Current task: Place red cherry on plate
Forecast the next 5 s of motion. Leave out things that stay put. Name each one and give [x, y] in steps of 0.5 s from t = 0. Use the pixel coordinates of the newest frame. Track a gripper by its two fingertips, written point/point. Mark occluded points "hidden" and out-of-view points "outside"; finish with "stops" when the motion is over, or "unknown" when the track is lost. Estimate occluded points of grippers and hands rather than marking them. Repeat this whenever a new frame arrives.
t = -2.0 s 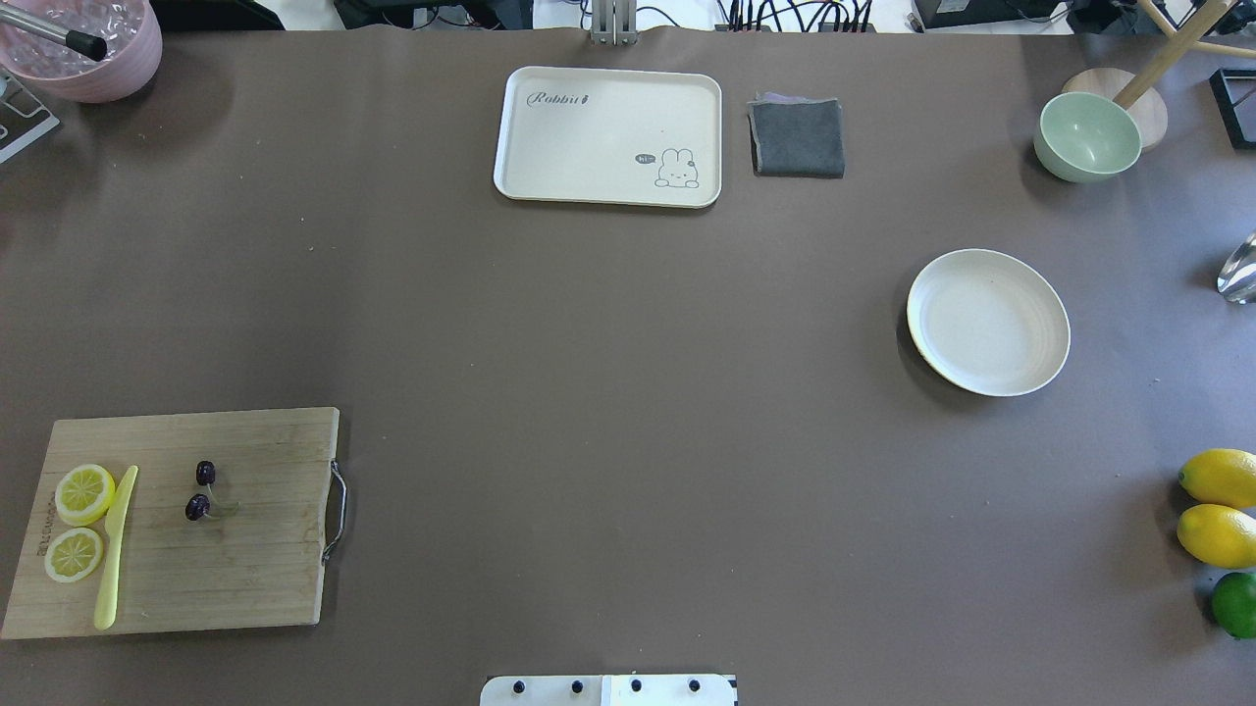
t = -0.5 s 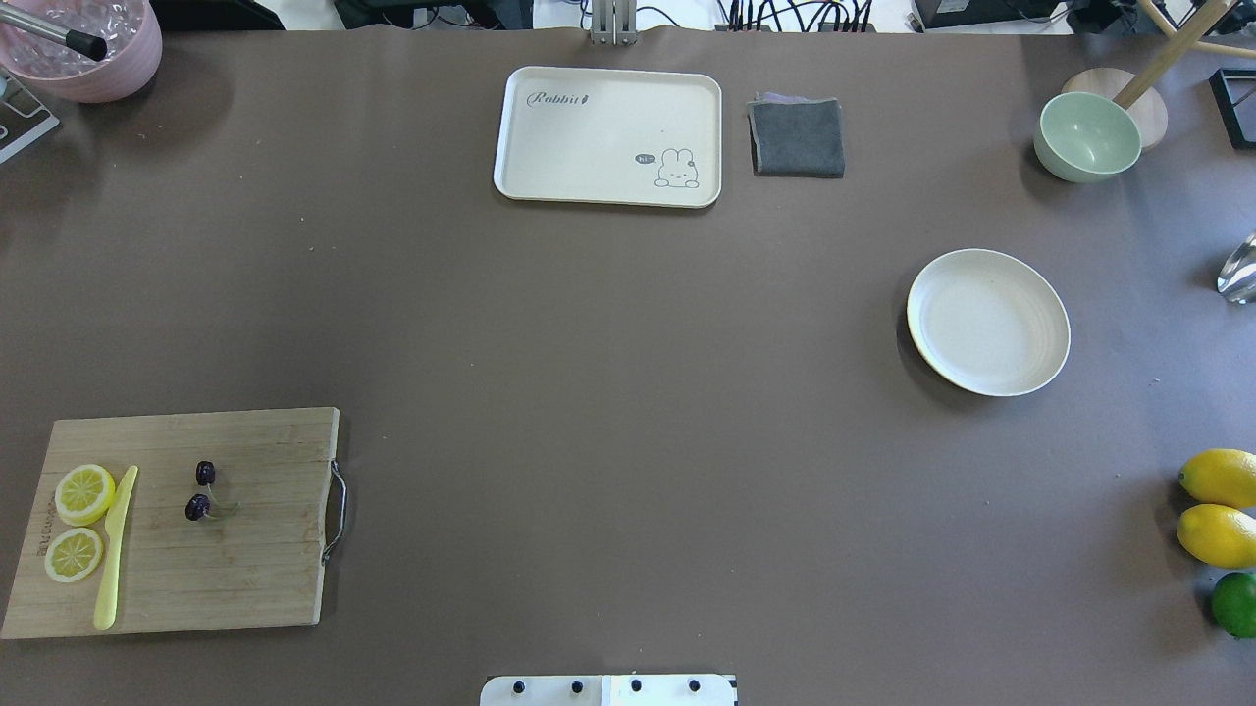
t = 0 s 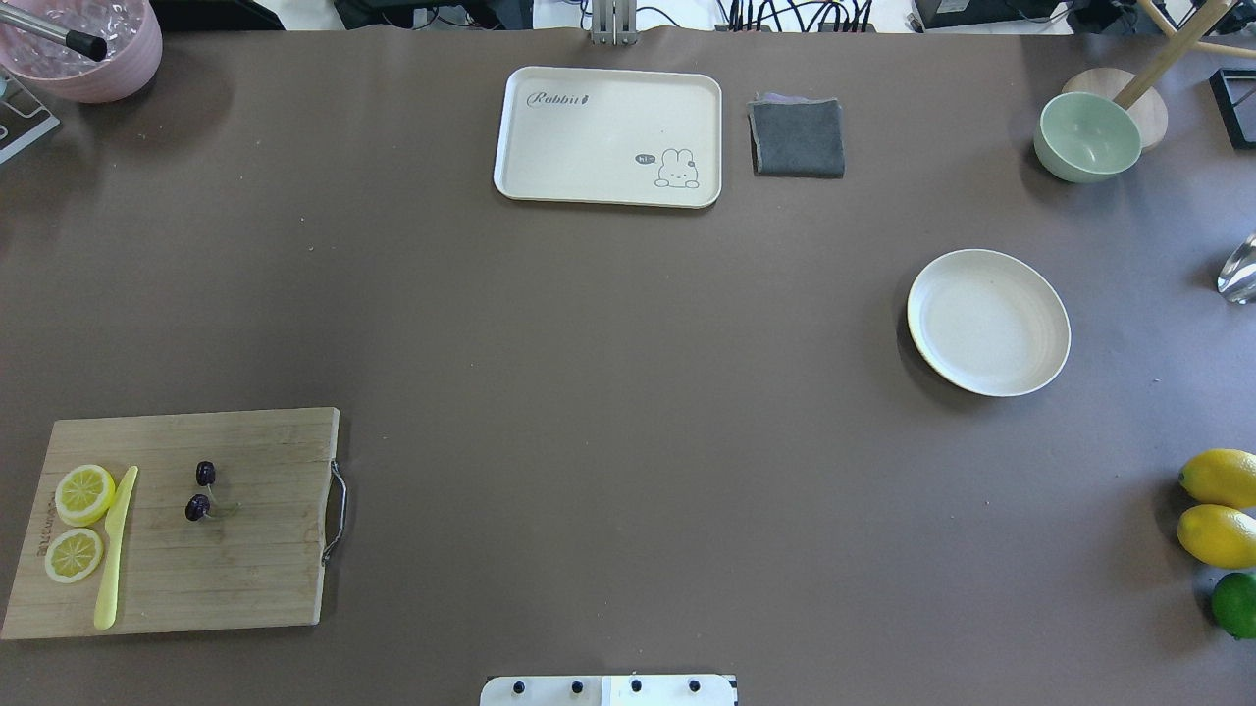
round cream plate: [987, 322] [987, 322] [987, 322] [980, 322] [921, 304] [801, 288] [624, 346] [576, 366] stops
robot's left gripper: outside outside outside outside outside outside outside outside outside outside [24, 386]/[103, 391]
robot's right gripper: outside [1144, 282]/[1213, 282] [1049, 319]/[1104, 324] [1041, 332]/[1059, 334] [1007, 311]/[1010, 312] [828, 304]/[831, 305] [675, 368]/[678, 369] [648, 379]/[656, 381] [682, 296]/[738, 314] [887, 199]/[968, 213] [1075, 178]/[1158, 177]

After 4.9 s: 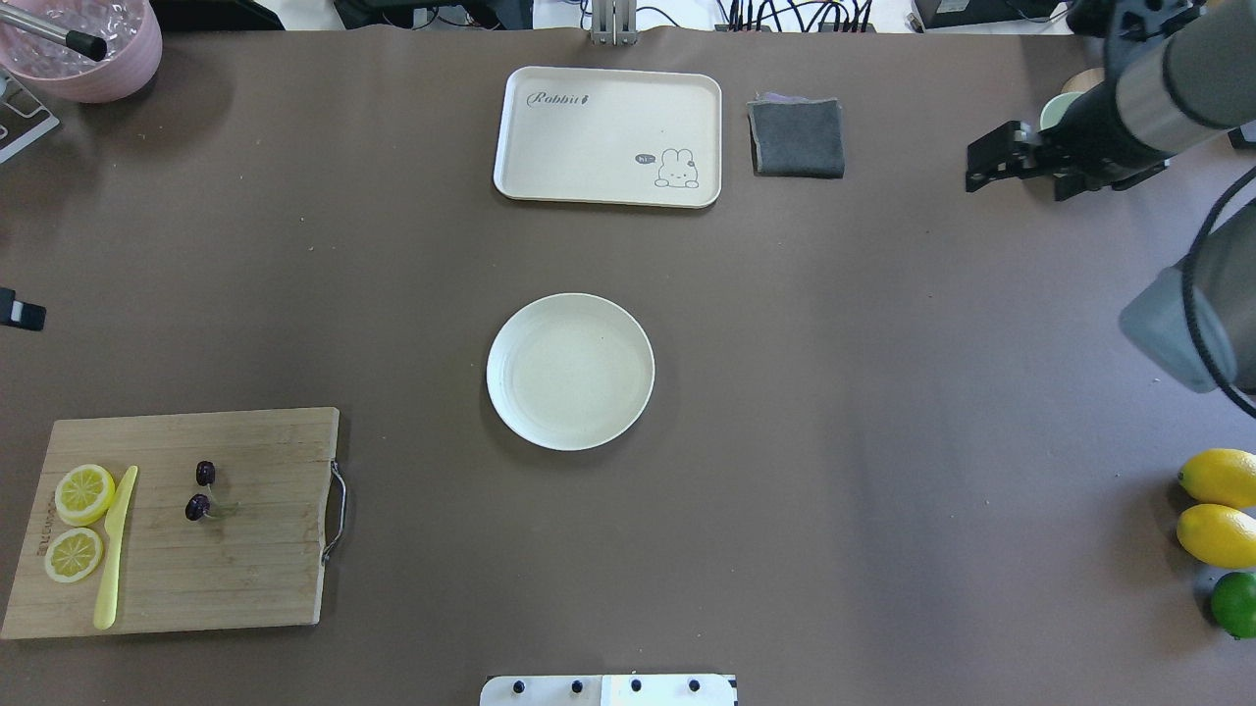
pair of dark red cherries: [202, 490] [202, 490] [202, 490] [203, 489] [205, 487] [207, 484] [350, 429] [504, 373] [555, 386] stops
robot's left gripper: [2, 362]/[81, 366] [89, 436]/[162, 445] [142, 475]/[205, 488] [177, 501]/[212, 510] [188, 511]/[213, 518] [205, 500]/[210, 501] [326, 448]/[331, 449] [497, 383]/[502, 383] [540, 373]/[562, 370] [458, 337]/[531, 331] [256, 222]/[336, 234]
robot's right gripper: [1033, 181]/[1116, 183] [1202, 186]/outside outside outside outside outside outside outside outside outside outside

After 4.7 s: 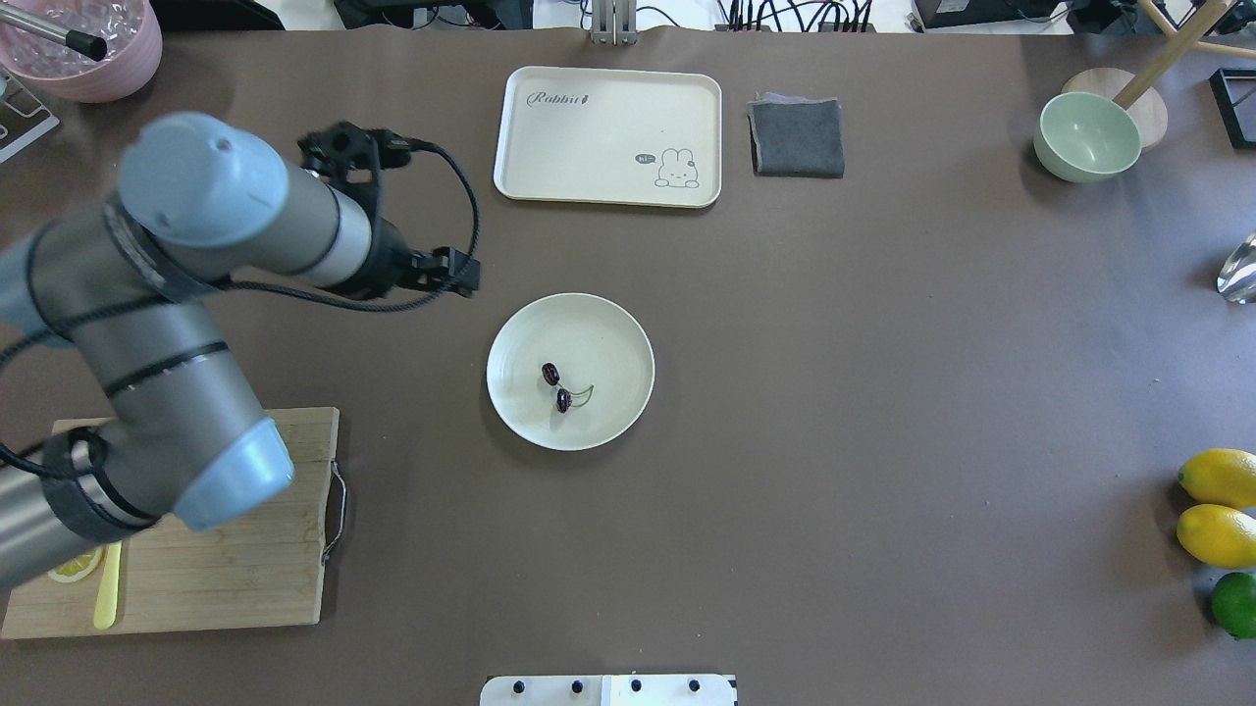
robot's left gripper: [384, 289]/[460, 289] [67, 157]/[150, 182] outside outside outside outside stops

